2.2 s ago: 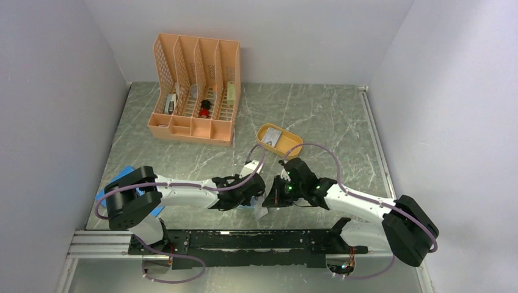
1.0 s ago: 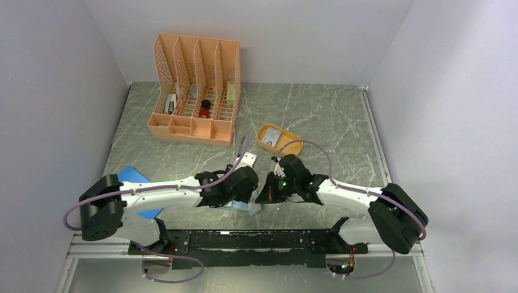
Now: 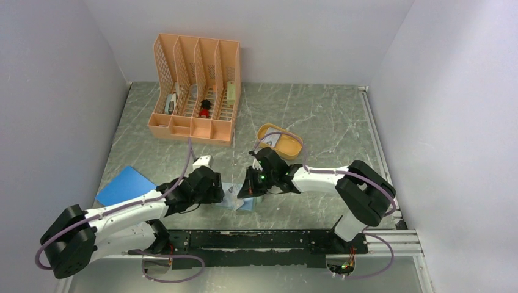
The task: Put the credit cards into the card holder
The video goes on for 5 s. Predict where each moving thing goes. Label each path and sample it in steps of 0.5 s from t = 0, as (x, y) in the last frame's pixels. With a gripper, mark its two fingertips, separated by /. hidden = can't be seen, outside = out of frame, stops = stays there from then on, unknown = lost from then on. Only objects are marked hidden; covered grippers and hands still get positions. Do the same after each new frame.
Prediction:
robot's left gripper: (208, 193)/(223, 193) (216, 193)/(221, 193) (216, 194)/(220, 194) (211, 197)/(216, 197) (208, 198)/(212, 198) (208, 199)/(208, 198) (208, 198)/(208, 198) (209, 198)/(209, 198) stops

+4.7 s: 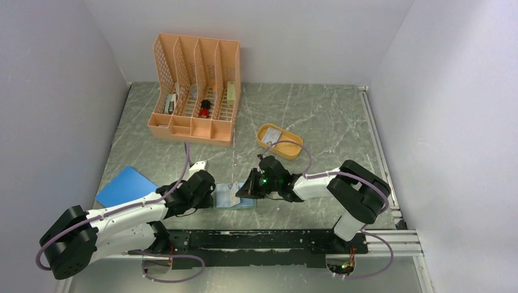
robot's left gripper: (212, 199)/(212, 199) (213, 199)/(213, 199) (214, 199)/(214, 199) (215, 200)/(215, 200) (216, 200)/(216, 200) (217, 201)/(217, 201) (219, 200)/(219, 200) (211, 200)/(218, 199) (207, 183)/(221, 182) (211, 180)/(230, 181) (214, 177)/(232, 180)
robot's right gripper: (236, 195)/(237, 195) (235, 195)/(235, 195) (238, 195)/(238, 195) (239, 194)/(239, 194) (236, 195)/(236, 195) (233, 194)/(242, 197) (228, 197)/(238, 198) (225, 197)/(241, 195) (267, 140)/(283, 145) (275, 127)/(288, 135) (273, 126)/(284, 133)

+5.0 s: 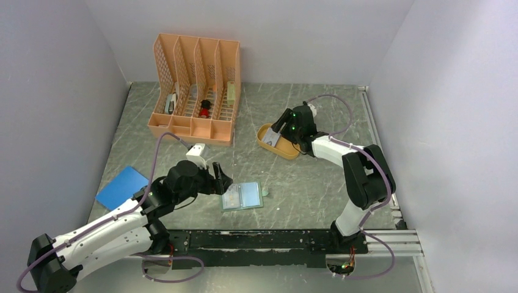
robot's right gripper: (273, 126)/(284, 133) (272, 131)/(283, 138) (273, 136)/(282, 142) (275, 139)/(282, 143) (275, 139)/(285, 145) (272, 137)/(282, 143) (273, 137)/(279, 141) (277, 139)/(282, 142) (271, 136)/(281, 142) (271, 137)/(277, 141) (276, 140)/(279, 142)

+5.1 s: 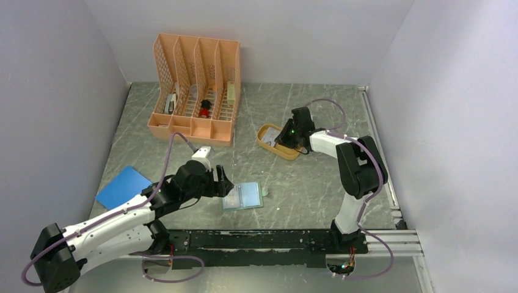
yellow oval tray: (280, 141) (280, 141) (280, 141) (277, 147) (278, 153) (279, 153) (279, 153) (277, 153) (271, 157) (268, 154) (267, 155)
silver credit card: (272, 137) (272, 137) (272, 137) hidden hidden (275, 146) (275, 146) (273, 146) (267, 152) (262, 153) (258, 154)
robot's left gripper: (216, 183)/(232, 185) (223, 173)/(240, 175) (227, 167)/(244, 170) (226, 165)/(243, 168) (230, 163)/(247, 165) (243, 139)/(260, 141) (235, 137)/(253, 139) (229, 138)/(247, 141) (226, 143)/(243, 147) (227, 145)/(244, 148) (228, 148)/(245, 151)
robot's right gripper: (276, 141)/(280, 143) (274, 142)/(282, 147) (268, 143)/(280, 146) (268, 155)/(276, 154) (272, 165)/(273, 165) (276, 155)/(286, 156) (289, 164)/(298, 172) (290, 168)/(295, 172) (292, 167)/(293, 168) (293, 152)/(294, 152) (282, 149)/(294, 147)

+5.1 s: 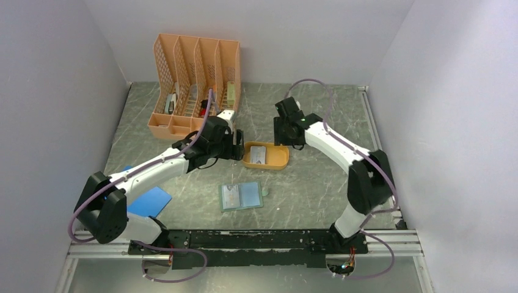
robot's left gripper: (228, 149)/(245, 152) (230, 157)/(246, 157) (232, 160)/(247, 159) (233, 159)/(245, 159) (234, 159)/(244, 159) (238, 159)/(243, 159) stops
robot's right gripper: (277, 143)/(290, 143) (259, 155)/(272, 158) (257, 154)/(270, 156) (262, 153)/(269, 154) (262, 156)/(274, 159) (249, 159)/(260, 160) (249, 157)/(263, 159) (256, 154)/(263, 155) (260, 157)/(268, 159) (259, 158)/(260, 159) (264, 157)/(265, 157)

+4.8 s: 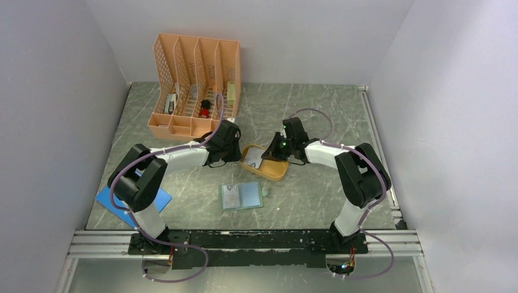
silver credit card: (253, 159) (254, 159) (255, 160) (258, 161) (265, 164) stops
robot's right gripper: (263, 156)/(263, 157) (266, 158)/(266, 158) (261, 161)/(267, 165) (262, 165)/(263, 165) (262, 158)/(265, 160) (255, 157)/(263, 161) (257, 157)/(262, 160) (262, 158)/(265, 160) (265, 158)/(266, 159) (262, 156)/(262, 156) (269, 144)/(269, 144)

